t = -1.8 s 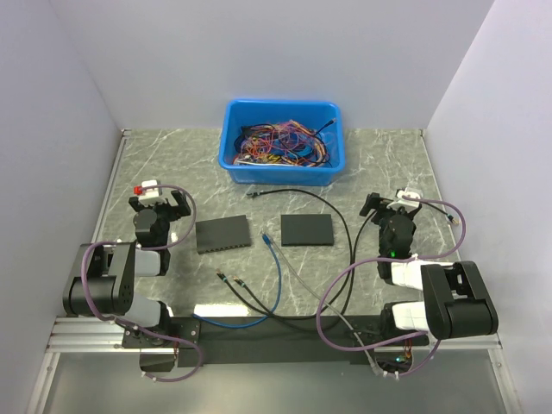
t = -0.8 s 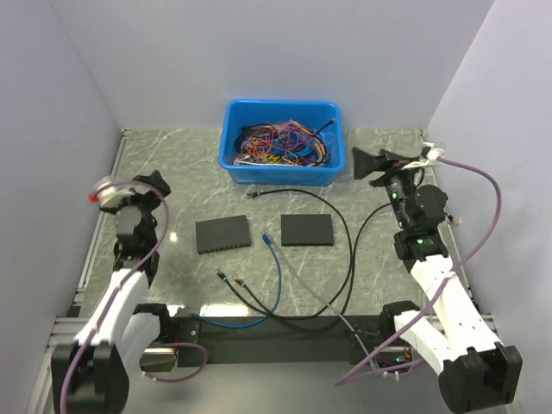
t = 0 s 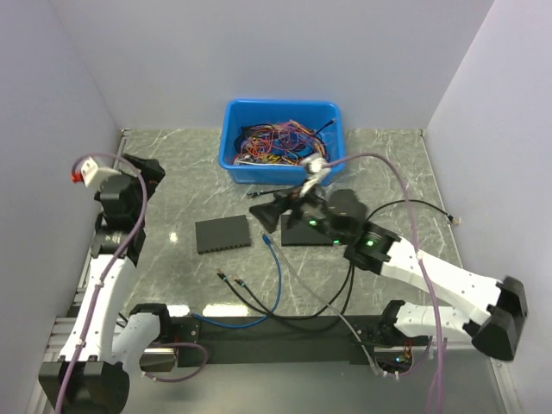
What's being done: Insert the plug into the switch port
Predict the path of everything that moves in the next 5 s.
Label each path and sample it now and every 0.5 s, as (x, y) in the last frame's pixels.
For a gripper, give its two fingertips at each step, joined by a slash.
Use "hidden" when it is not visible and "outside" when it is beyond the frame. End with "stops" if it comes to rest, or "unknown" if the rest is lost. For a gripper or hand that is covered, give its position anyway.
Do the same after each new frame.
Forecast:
black ethernet cable: (353, 276) (353, 276) (353, 276) (353, 276) (353, 276) (355, 272) (359, 265) stops
robot's left gripper: (136, 183)/(154, 160) (129, 195)/(155, 176) (129, 203)/(156, 185) (130, 203)/(156, 186) (131, 203)/(156, 186) (159, 195)/(182, 183) (211, 206)/(225, 200) (236, 207)/(245, 205) (239, 211)/(247, 210) (244, 212)/(246, 212) (244, 212)/(244, 212)
robot's right gripper: (250, 207)/(272, 195) (229, 268)/(240, 258) (222, 276)/(229, 269) (222, 279)/(227, 273) (223, 279)/(224, 277) (223, 255)/(225, 254) (251, 227)/(252, 226) (249, 232)/(250, 232) stops

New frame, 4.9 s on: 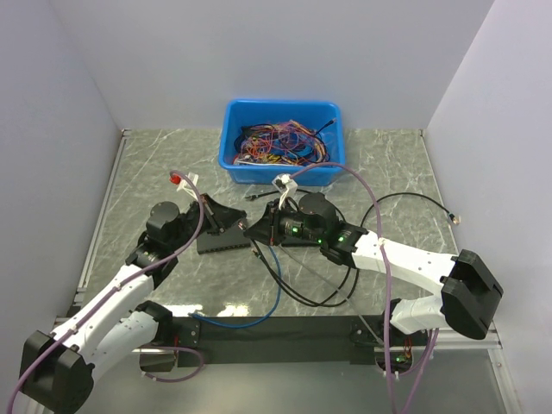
robot's left gripper: (244, 212)/(244, 212) (236, 213)/(245, 211) (236, 214)/(242, 213) (240, 215)/(240, 215) (238, 218)/(238, 218) (237, 217)/(237, 217) (237, 218)/(237, 218) (237, 218)/(237, 218) (225, 221)/(238, 214) (205, 232)/(221, 221) (191, 239)/(205, 226)
robot's right gripper: (245, 231)/(246, 231) (244, 230)/(245, 229) (242, 227)/(243, 227) (241, 228)/(242, 228) (247, 219)/(255, 215) (237, 229)/(244, 226) (238, 231)/(244, 227) (239, 230)/(241, 229) (242, 231)/(244, 230) (254, 230)/(256, 229) (253, 234)/(255, 234)

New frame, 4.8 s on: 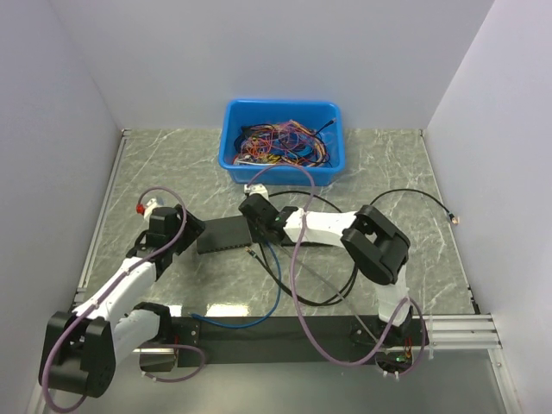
robot's left gripper: (189, 238)/(203, 223) (194, 246)/(206, 233) (193, 254)/(206, 240) (198, 255)/(209, 241) (191, 237)/(207, 221) (192, 226)/(211, 211) (197, 226)/(215, 213) (201, 225)/(218, 214) (202, 225)/(219, 214) (204, 224)/(220, 214) (207, 223)/(221, 214)
robot's right gripper: (256, 235)/(258, 234) (247, 231)/(248, 230) (237, 219)/(239, 219) (242, 217)/(244, 216) (246, 226)/(248, 225) (236, 257)/(237, 256) (231, 262)/(233, 261) (229, 261)/(230, 260) (229, 262)/(230, 260) (230, 259)/(232, 258) (232, 257)/(233, 256)

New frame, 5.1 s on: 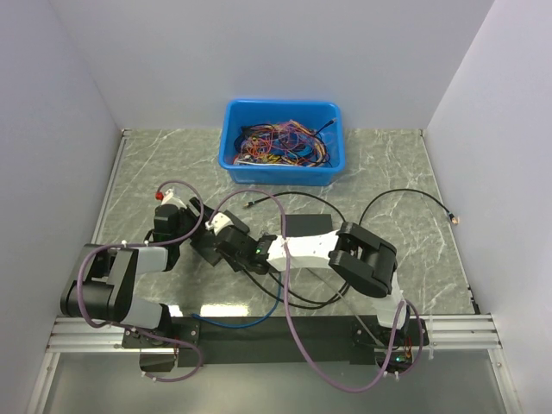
black network switch: (220, 238) (221, 238) (224, 236) (224, 232) (222, 230) (221, 225) (226, 218) (225, 218) (227, 225) (228, 233) (229, 239)
robot's left gripper: (208, 223)/(222, 214) (212, 222)/(226, 215) (215, 223)/(229, 217) (232, 227)/(243, 223) (225, 227)/(238, 219) (205, 228)/(225, 216) (201, 212)/(218, 198) (211, 207)/(226, 196) (211, 222)/(226, 212) (218, 226)/(235, 217) (225, 222)/(240, 215)
robot's right gripper: (232, 257)/(234, 255) (235, 256)/(236, 255) (239, 255)/(240, 254) (240, 247)/(241, 246) (236, 244)/(237, 242) (234, 238)/(235, 236) (239, 235)/(241, 234) (238, 237)/(240, 235) (239, 249)/(240, 248) (241, 260)/(242, 259) (242, 259)/(243, 258)

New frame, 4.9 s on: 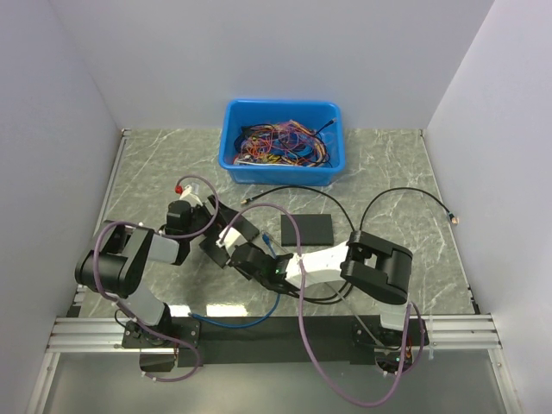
black network switch: (229, 239) (227, 241) (224, 242) (221, 241) stops
robot's left gripper: (225, 222)/(240, 215) (221, 226)/(238, 220) (215, 228)/(235, 219) (211, 226)/(232, 215) (207, 226)/(227, 213) (196, 228)/(216, 213) (184, 218)/(205, 201) (185, 219)/(205, 203) (198, 211)/(215, 203) (214, 212)/(223, 210) (220, 216)/(226, 217)
robot's right gripper: (241, 259)/(242, 258) (243, 258)/(244, 256) (241, 257)/(241, 255) (236, 256)/(237, 254) (209, 254)/(216, 245) (240, 229)/(247, 224) (268, 245)/(273, 242) (268, 242)/(268, 242) (261, 229)/(261, 229) (242, 237)/(242, 237) (238, 239)/(238, 239)

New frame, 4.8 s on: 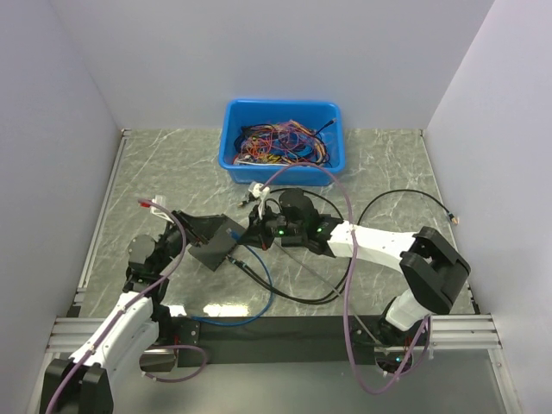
robot's left gripper: (219, 216)/(225, 216) (224, 219)/(230, 220) (231, 224)/(234, 225) stops
robot's right gripper: (238, 239)/(238, 239) (236, 240)/(236, 240) (235, 239)/(235, 239) (235, 240)/(236, 238) (237, 225)/(245, 218) (232, 232)/(239, 225) (232, 238)/(237, 233) (231, 239)/(235, 235) stops

